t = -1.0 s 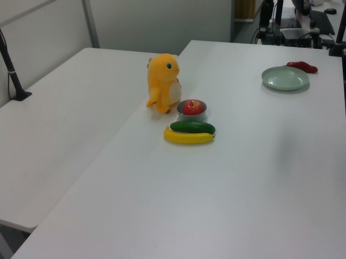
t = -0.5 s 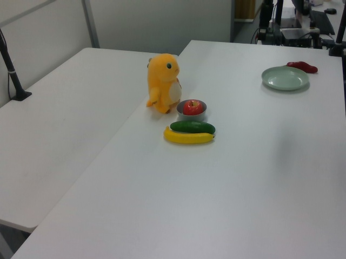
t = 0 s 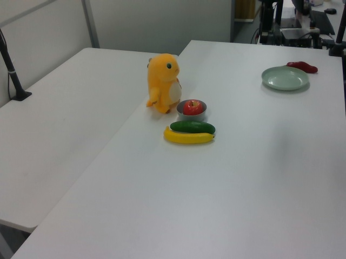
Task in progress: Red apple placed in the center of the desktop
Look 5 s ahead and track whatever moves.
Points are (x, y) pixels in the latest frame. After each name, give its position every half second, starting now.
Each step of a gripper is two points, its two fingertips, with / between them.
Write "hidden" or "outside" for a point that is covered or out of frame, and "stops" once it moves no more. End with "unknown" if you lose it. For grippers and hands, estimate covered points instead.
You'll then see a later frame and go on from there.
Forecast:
red apple: (193, 110) (193, 110) (193, 110) (193, 110) (193, 110) (193, 110) (193, 110) (193, 109) (192, 99) (206, 75) (239, 57)
gripper: (262, 36)/(264, 45) (254, 43)/(258, 52) (231, 50)/(234, 60) (206, 66)/(208, 77) (197, 84)/(198, 96) (192, 96)/(194, 109) (191, 103)/(192, 116) (191, 105)/(192, 116) (190, 99)/(191, 109) (201, 69)/(202, 79) (236, 49)/(238, 58)

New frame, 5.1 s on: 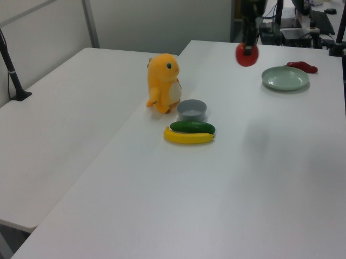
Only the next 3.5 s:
red apple: (247, 54) (276, 63) (280, 86) (278, 103) (276, 106) stops
gripper: (244, 48)/(246, 57) (273, 57)/(276, 65) (278, 81)/(282, 89) (276, 101)/(279, 110) (273, 99)/(277, 110) (271, 90)/(274, 103) (264, 47)/(264, 59) (265, 26)/(256, 35)

